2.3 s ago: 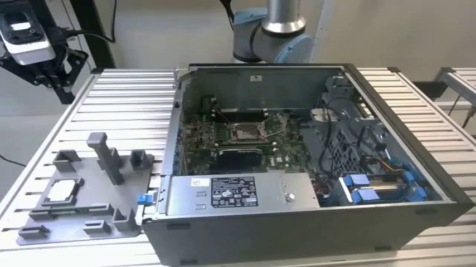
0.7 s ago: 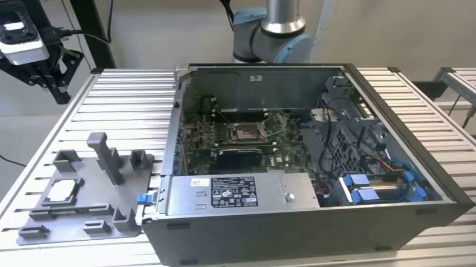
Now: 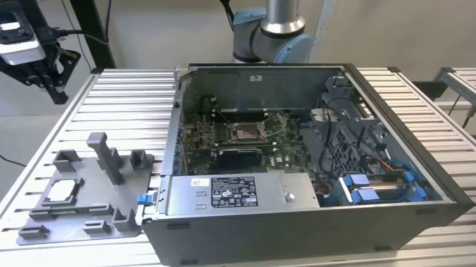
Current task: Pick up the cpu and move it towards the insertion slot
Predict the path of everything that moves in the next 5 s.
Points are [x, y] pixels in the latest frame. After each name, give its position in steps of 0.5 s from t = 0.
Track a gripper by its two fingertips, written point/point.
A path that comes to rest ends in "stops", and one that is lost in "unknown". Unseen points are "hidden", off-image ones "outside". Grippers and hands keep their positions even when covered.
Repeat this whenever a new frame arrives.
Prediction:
gripper: [68, 101]/[68, 101] [66, 101]/[66, 101] [64, 101]/[64, 101] [57, 101]/[57, 101] [52, 103]/[52, 103] [47, 111]/[47, 111] [42, 118]/[42, 118] stops

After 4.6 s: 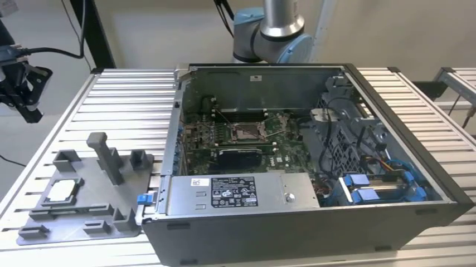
gripper: [41, 118]/[41, 118] [41, 118]/[41, 118] [40, 119]/[40, 119] [40, 119]/[40, 119] [40, 119]/[40, 119] [64, 110]/[6, 116] [64, 110]/[6, 116] [64, 110]/[6, 116] [63, 111]/[6, 116] [65, 115]/[11, 118] [66, 121]/[14, 121]

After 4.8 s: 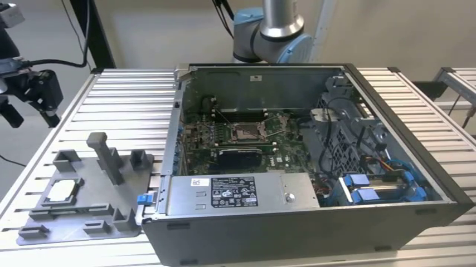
gripper: [66, 119]/[14, 120] [65, 123]/[14, 122] [66, 123]/[15, 123] [66, 124]/[16, 124] [67, 127]/[17, 127] [69, 131]/[19, 131] [70, 134]/[21, 135] [71, 137]/[22, 139] [72, 141]/[24, 143] [73, 144]/[26, 146] [75, 146]/[28, 149]

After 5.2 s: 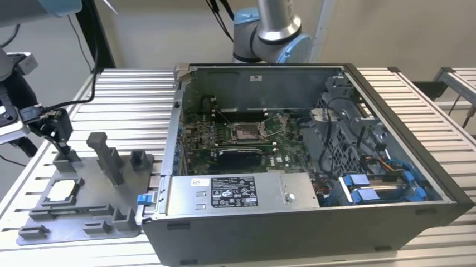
gripper: [76, 148]/[29, 150] [78, 151]/[32, 154] [80, 154]/[35, 157] [82, 157]/[37, 160] [83, 162]/[39, 165] [83, 168]/[39, 171] [82, 174]/[37, 177] [84, 176]/[39, 180] [85, 178]/[41, 182] [86, 180]/[42, 184] [86, 182]/[43, 186]

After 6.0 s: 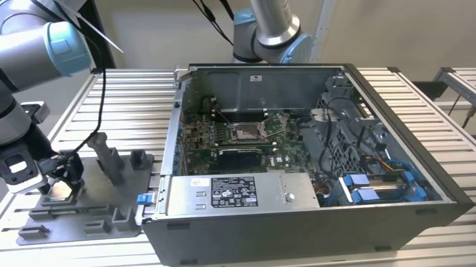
silver square CPU: [62, 190] [62, 190] [61, 190] [61, 190] [61, 190] [60, 189] [58, 188] [55, 184] [51, 179] [46, 174] [40, 167]
gripper: [86, 185]/[43, 188] [86, 185]/[43, 189] [68, 190]/[68, 190] [68, 190]/[68, 190] [68, 190]/[68, 190] [68, 190]/[68, 190] [66, 188]/[66, 188] [64, 184]/[64, 184] [60, 180]/[60, 180] [56, 175]/[56, 175] [51, 169]/[51, 169]

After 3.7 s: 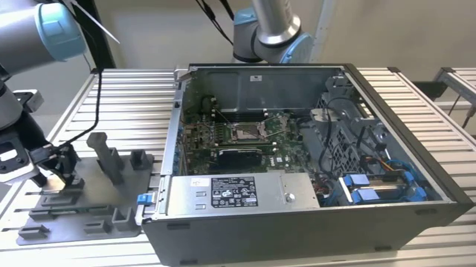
silver square CPU: [54, 182] [49, 177] [44, 172] [38, 165] [32, 158] [26, 151] [20, 145] [15, 139] [10, 133] [5, 127] [2, 122]
gripper: [62, 183]/[62, 183] [59, 178]/[59, 178] [54, 172]/[54, 172] [49, 166]/[49, 166] [44, 160]/[44, 160] [37, 151]/[37, 151] [32, 145]/[32, 145] [27, 139]/[27, 139] [21, 133]/[21, 133] [16, 126]/[16, 126] [11, 120]/[11, 120]

